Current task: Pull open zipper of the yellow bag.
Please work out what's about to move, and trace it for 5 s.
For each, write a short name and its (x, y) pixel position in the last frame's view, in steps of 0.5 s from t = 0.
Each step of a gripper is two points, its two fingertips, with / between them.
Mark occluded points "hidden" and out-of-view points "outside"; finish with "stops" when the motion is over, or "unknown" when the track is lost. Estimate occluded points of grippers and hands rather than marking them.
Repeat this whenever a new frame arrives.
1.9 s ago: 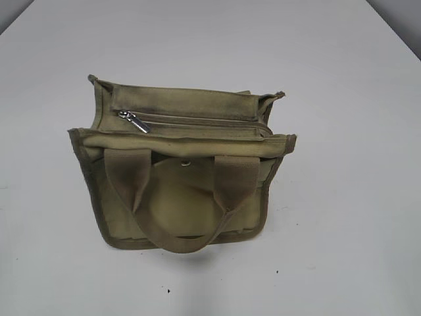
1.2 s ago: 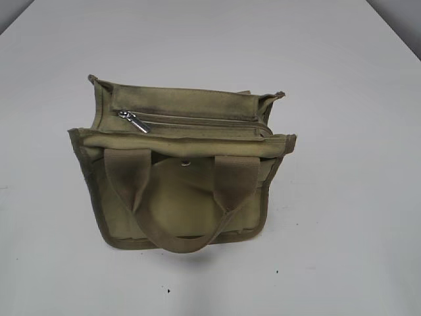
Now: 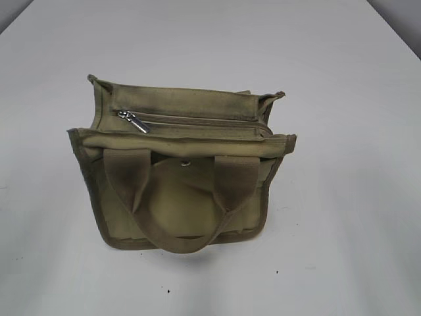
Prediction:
robot's left gripper: outside (60, 87)/(73, 64) (117, 105)/(131, 83) (125, 102)/(141, 84) (128, 106)/(145, 91) (144, 103)/(145, 102) (138, 86)/(138, 86) (113, 106)/(127, 99) (133, 119)/(150, 105) (148, 101)/(148, 101) (149, 94)/(149, 93)
robot's right gripper: outside (312, 98)/(340, 67) (203, 107)/(225, 78) (182, 119)/(203, 89) (181, 114)/(202, 84) (172, 114)/(193, 85) (149, 120)/(164, 90) (143, 112)/(156, 90) (143, 112)/(156, 90) (143, 113)/(155, 91) (138, 117)/(152, 97)

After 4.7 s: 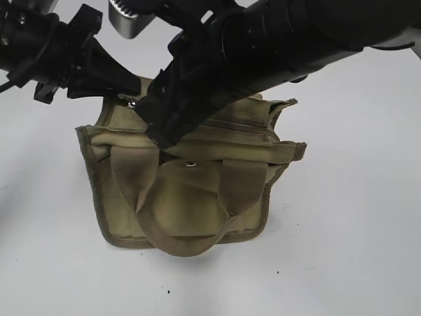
robot's left gripper: (147, 97)/(147, 96) (149, 94)/(150, 93) (149, 95)/(150, 94) (151, 96)/(151, 96) (152, 89)/(153, 89) (152, 89)/(153, 88) (93, 64)/(114, 52) outside stops
robot's right gripper: (140, 113)/(154, 92) (138, 126)/(151, 106) (143, 126)/(146, 121) (163, 134)/(166, 129) (285, 131)/(289, 127) (307, 138)/(312, 135) (364, 139)/(411, 118) outside stops

